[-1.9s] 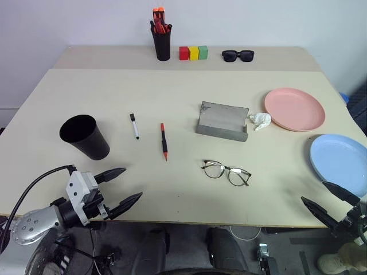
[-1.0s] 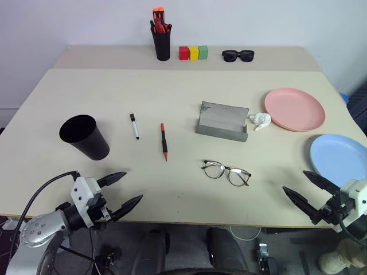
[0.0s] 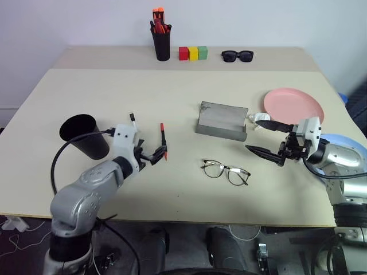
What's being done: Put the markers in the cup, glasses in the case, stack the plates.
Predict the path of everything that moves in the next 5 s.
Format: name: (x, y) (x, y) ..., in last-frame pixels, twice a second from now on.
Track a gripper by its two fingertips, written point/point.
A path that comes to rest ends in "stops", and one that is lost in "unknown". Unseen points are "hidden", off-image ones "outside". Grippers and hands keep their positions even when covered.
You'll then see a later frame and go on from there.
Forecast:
red and black pen: (164, 142) (164, 142) (164, 142) (164, 142) (171, 139) (152, 84) (111, 63) (82, 75) (59, 82) (49, 97) (63, 115)
left gripper: (143, 140)/(166, 147) (149, 127)/(174, 131) (150, 130)/(173, 133) (152, 136)/(170, 136) (167, 137)/(173, 136) (149, 82)/(154, 82) (108, 61)/(113, 61) (78, 73)/(85, 71) (55, 82)/(62, 80) (45, 96)/(53, 94) (43, 103)/(61, 100)
right gripper: (255, 122)/(245, 146) (248, 119)/(240, 144) (246, 119)/(239, 144) (247, 121)/(240, 146) (248, 121)/(241, 146) (246, 117)/(236, 141) (229, 122)/(225, 150) (214, 123)/(213, 153) (208, 118)/(206, 147) (203, 115)/(202, 144) (207, 121)/(206, 149)

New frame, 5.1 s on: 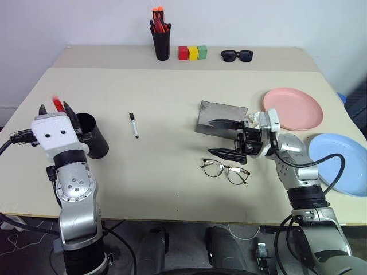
red and black pen: (67, 119) hidden hidden (87, 139) hidden (87, 139) (87, 139) (87, 139) (87, 139) (87, 139) hidden
white marker with black cap: (134, 126) (134, 126) (134, 126) (134, 126) (134, 126) (134, 126) (132, 125) (139, 114) (135, 81) (86, 60) (34, 82)
left gripper: (42, 104)/(64, 101) (46, 80)/(88, 74) (85, 84)/(119, 81) (111, 94)/(138, 91) (118, 114)/(141, 110) (123, 121)/(139, 118) (126, 123)/(135, 122) (137, 113)/(141, 113) (132, 80)/(138, 79) (82, 60)/(89, 58) (31, 84)/(39, 80)
right gripper: (209, 122)/(208, 150) (212, 124)/(210, 152) (216, 125)/(213, 151) (218, 125)/(214, 151) (218, 126)/(213, 152) (221, 134)/(217, 157) (223, 135)/(218, 158) (225, 134)/(220, 157) (225, 130)/(220, 154) (219, 126)/(215, 152) (210, 127)/(209, 154)

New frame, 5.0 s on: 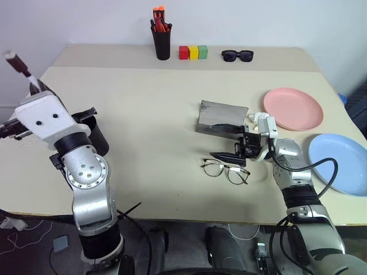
white marker with black cap: (34, 82) (55, 99) (65, 111) (85, 112) hidden hidden hidden hidden (92, 141) stops
left gripper: (31, 84)/(39, 80) (51, 98)/(58, 96) (56, 108)/(69, 104) (53, 101)/(93, 93) (77, 74)/(120, 73) (168, 56)/(192, 74) (193, 103)/(194, 125) (198, 111)/(199, 126) (203, 119)/(204, 126) (206, 122)/(207, 129) (209, 121)/(209, 136)
right gripper: (210, 127)/(209, 154) (208, 123)/(206, 150) (210, 124)/(208, 151) (214, 126)/(212, 152) (220, 124)/(215, 150) (267, 129)/(245, 144) (301, 150)/(273, 162) (301, 147)/(272, 159) (300, 145)/(271, 156) (296, 145)/(268, 157) (294, 148)/(265, 160)

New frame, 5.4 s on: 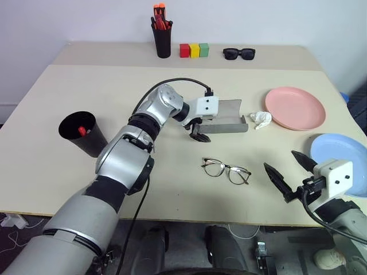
gray glasses case: (220, 117) (218, 121) (213, 125) (208, 131) (204, 134) stops
left gripper: (211, 120)/(211, 141) (208, 128)/(208, 134) (200, 134)/(201, 138) (196, 138)/(197, 142) (192, 142)/(193, 146) (190, 143)/(190, 158) (201, 127)/(201, 150) (187, 149)/(185, 178) (165, 175)/(163, 207) (164, 175)/(164, 207) (164, 172)/(165, 204)
right gripper: (291, 151)/(264, 163) (295, 152)/(267, 163) (292, 148)/(264, 161) (287, 144)/(260, 158) (283, 146)/(258, 160) (278, 152)/(255, 167) (268, 151)/(249, 170) (251, 152)/(241, 173) (235, 155)/(232, 176) (227, 161)/(227, 183) (225, 163)/(225, 174)

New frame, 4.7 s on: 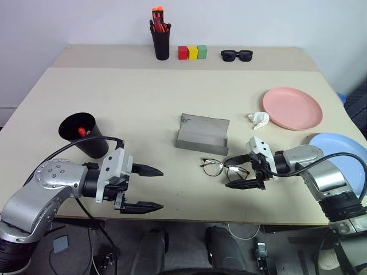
gray glasses case: (202, 135) (202, 135) (202, 135) (202, 135) (202, 135) (202, 135) (202, 135) (202, 135) (202, 138) (202, 144) (202, 144)
thin-framed eyeglasses: (226, 172) (229, 162) (235, 145) (205, 121) (202, 137) (202, 137) (202, 137) (202, 137) (202, 137) hidden hidden
left gripper: (163, 175)/(164, 206) (165, 172)/(166, 204) (167, 171)/(169, 203) (169, 166)/(172, 197) (167, 165)/(173, 195) (173, 115)/(181, 137) (189, 87)/(192, 91) (195, 101)/(197, 105) (197, 118)/(198, 122) (203, 129)/(203, 134) (231, 117)/(231, 127)
right gripper: (223, 163)/(225, 185) (228, 157)/(228, 166) (235, 144)/(235, 147) (204, 121)/(204, 124) (202, 124)/(201, 134) (228, 120)/(218, 143) (257, 135)/(242, 155) (261, 132)/(242, 150) (268, 141)/(249, 159) (290, 160)/(270, 176) (318, 161)/(291, 173)

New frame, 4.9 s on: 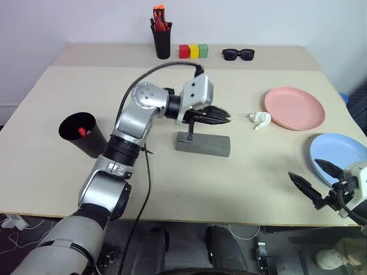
blue plate: (343, 164) (343, 164) (344, 168) (334, 140) (307, 109) (289, 103) (289, 103) (289, 103) (289, 103) (289, 103) (293, 105)
crumpled white tissue: (259, 120) (259, 120) (259, 120) (259, 120) (259, 120) (253, 118) (253, 118) (269, 98) (290, 91) (291, 113) (295, 116)
left gripper: (231, 116)/(231, 121) (232, 122)/(231, 154) (217, 142)/(213, 171) (212, 140)/(212, 170) (199, 149)/(201, 180) (196, 148)/(200, 178) (197, 143)/(202, 172) (195, 142)/(201, 170) (195, 140)/(201, 169) (193, 113)/(208, 139) (140, 155)/(159, 179)
right gripper: (314, 159)/(288, 172) (331, 170)/(302, 176) (316, 168)/(311, 170) (310, 138)/(303, 140) (285, 112)/(279, 115) (280, 93)/(259, 110) (259, 111)/(241, 125) (275, 93)/(265, 100) (294, 85)/(286, 91) (302, 87)/(280, 97) (288, 140)/(271, 155)

